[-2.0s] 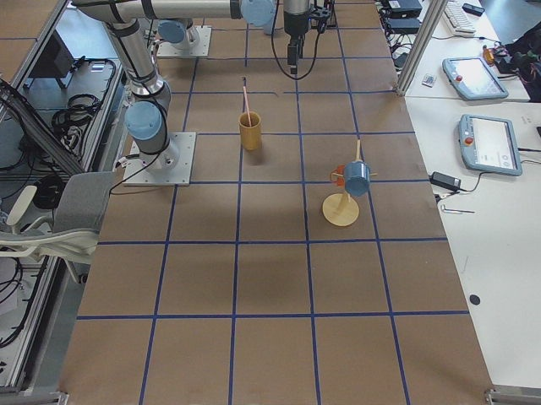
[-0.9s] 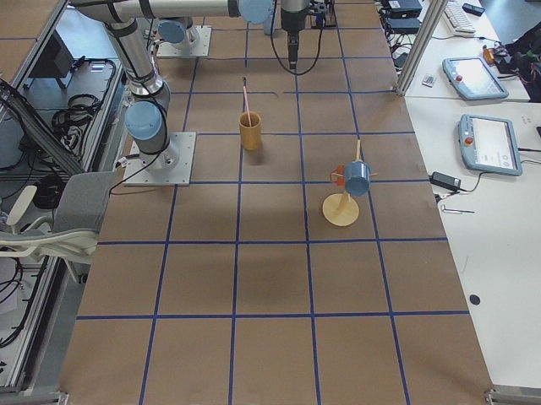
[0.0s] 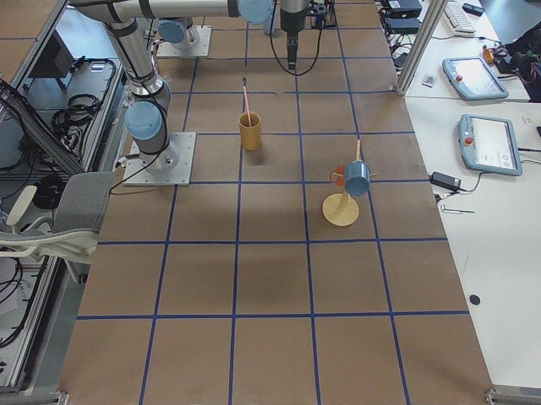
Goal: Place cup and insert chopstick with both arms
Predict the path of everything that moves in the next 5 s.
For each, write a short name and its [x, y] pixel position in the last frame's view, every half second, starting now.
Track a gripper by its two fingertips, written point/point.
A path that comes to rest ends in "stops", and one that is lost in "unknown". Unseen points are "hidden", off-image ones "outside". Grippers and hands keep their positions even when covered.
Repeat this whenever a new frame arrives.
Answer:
pink chopstick: [248, 115] [248, 115] [248, 115] [248, 115] [248, 115] [249, 115] [251, 115] [254, 115] [256, 110] [260, 101] [272, 98]
light blue cup: [270, 24] [270, 24] [270, 24] [270, 23] [269, 22] [271, 21] [276, 21] [281, 20] [283, 20] hidden hidden
left gripper: [292, 70]/[292, 64] [284, 85]/[285, 79] [277, 100]/[278, 94] [266, 102]/[269, 97] [253, 97]/[257, 94] [246, 94]/[251, 92] [248, 92]/[252, 91] [249, 90]/[253, 90] [251, 83]/[254, 83] [255, 74]/[258, 74] [267, 72]/[271, 72]
right gripper: outside outside outside outside outside [271, 12]/[271, 8] [276, 12]/[276, 8] [281, 12]/[281, 8] [290, 23]/[290, 19] [303, 42]/[303, 38] [311, 58]/[311, 54]

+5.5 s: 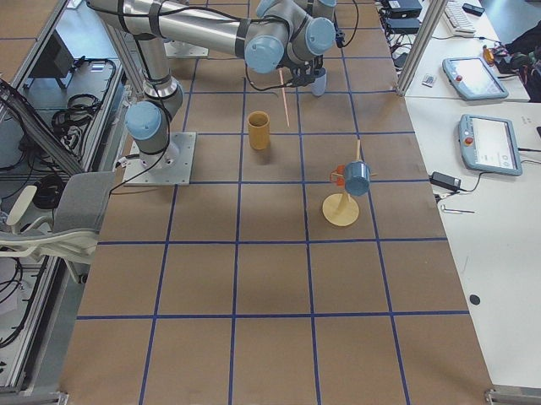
pink chopstick: [284, 96] [285, 98] [294, 84] [305, 67] [316, 56] [327, 50] hidden hidden hidden hidden [314, 72]
left gripper: [279, 69]/[282, 69] [280, 71]/[283, 71] [289, 58]/[292, 58] [299, 43]/[303, 43] [311, 34]/[314, 34] [322, 32]/[326, 32] [321, 39]/[325, 39] [317, 48]/[321, 48] [313, 53]/[318, 53] [308, 54]/[314, 53] [305, 58]/[310, 56]
right gripper: [319, 73]/[319, 69] [321, 55]/[321, 49] outside outside outside outside outside outside outside outside outside

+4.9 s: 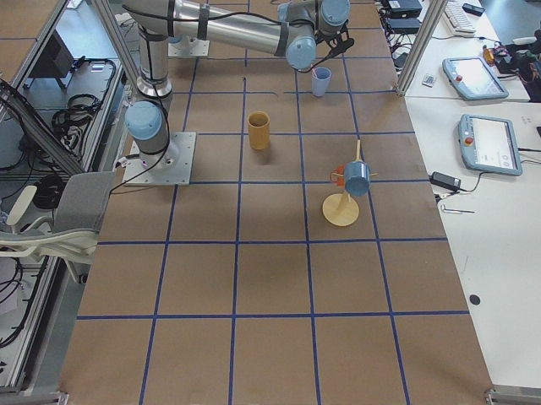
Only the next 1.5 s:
left gripper: [305, 56]/[310, 54] [302, 69]/[307, 66] [297, 77]/[300, 73] [291, 81]/[292, 75]

